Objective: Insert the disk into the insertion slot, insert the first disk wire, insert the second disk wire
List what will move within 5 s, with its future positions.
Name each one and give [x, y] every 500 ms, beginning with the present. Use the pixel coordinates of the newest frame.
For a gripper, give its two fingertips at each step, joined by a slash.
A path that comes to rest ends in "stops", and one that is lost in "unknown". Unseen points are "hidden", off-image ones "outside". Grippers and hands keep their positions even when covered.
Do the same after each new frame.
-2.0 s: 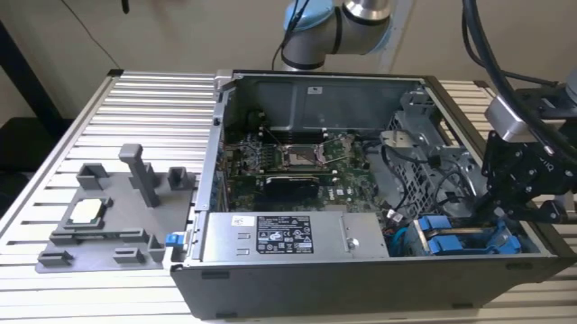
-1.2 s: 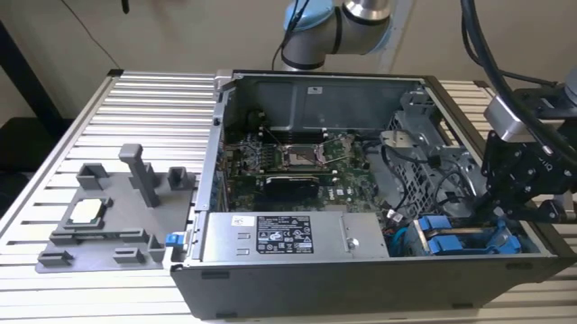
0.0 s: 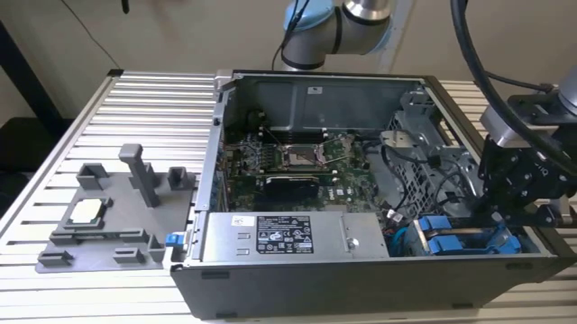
gripper: [479, 214]/[483, 221] [479, 211]/[485, 222] [481, 208]/[488, 220] [484, 205]/[491, 216] [488, 201]/[495, 212] [491, 197]/[499, 209] [495, 193]/[502, 205] [500, 188]/[508, 199] [505, 183]/[513, 194] [511, 178]/[519, 189] [511, 177]/[520, 189]

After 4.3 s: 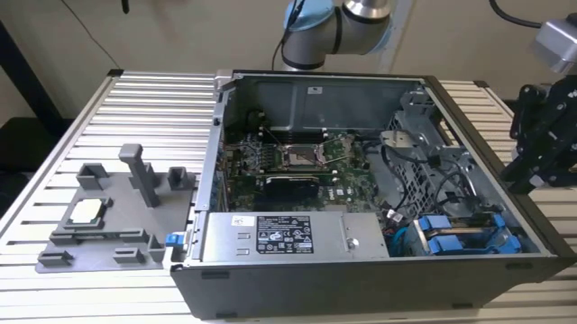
gripper: [509, 179]/[517, 191] [511, 177]/[520, 189] [511, 177]/[520, 189] [511, 176]/[519, 188] [507, 171]/[515, 182] [502, 165]/[510, 176] [498, 159]/[505, 170] [493, 154]/[501, 164] [489, 148]/[496, 158] [485, 143]/[492, 152] [485, 143]/[492, 152]

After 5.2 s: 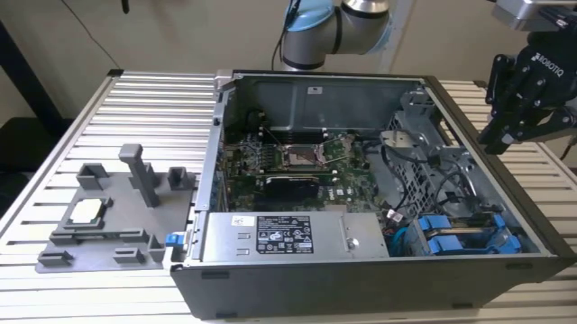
gripper: [485, 143]/[492, 152] [485, 143]/[491, 153] [481, 143]/[488, 153] [476, 144]/[482, 153] [469, 144]/[476, 153] [461, 144]/[467, 153] [452, 144]/[458, 153] [445, 144]/[450, 154] [439, 144]/[444, 154] stops

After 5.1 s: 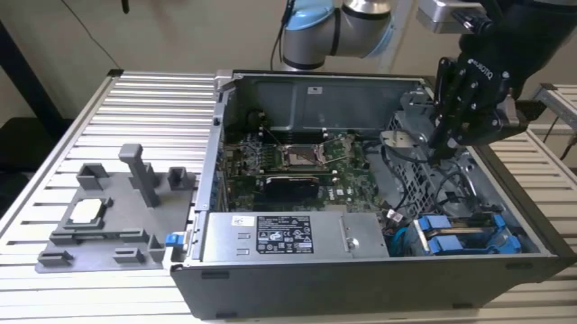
gripper: [435, 148]/[441, 158] [430, 152]/[435, 161] [425, 155]/[431, 164] [424, 156]/[430, 165] [421, 157]/[427, 167] [421, 159]/[428, 168] [424, 161]/[427, 165] [426, 162]/[428, 165] [426, 162]/[428, 165] [426, 162]/[428, 165] [429, 167]/[432, 171]

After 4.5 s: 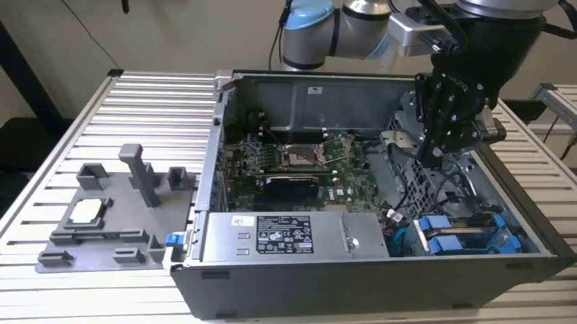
thick black disk power cable: [405, 163] [407, 165] [410, 167] [414, 170] [417, 174] [422, 176] [426, 178] [428, 179] [427, 178] [425, 176] [424, 174]
gripper: [426, 162]/[428, 165] [429, 167]/[432, 171] [434, 174]/[437, 177] [440, 181]/[443, 185] [446, 188]/[449, 191] [453, 193]/[455, 196] [460, 197]/[462, 201] [463, 198]/[466, 202] [458, 189]/[460, 193] [454, 182]/[457, 186] [454, 182]/[457, 186]

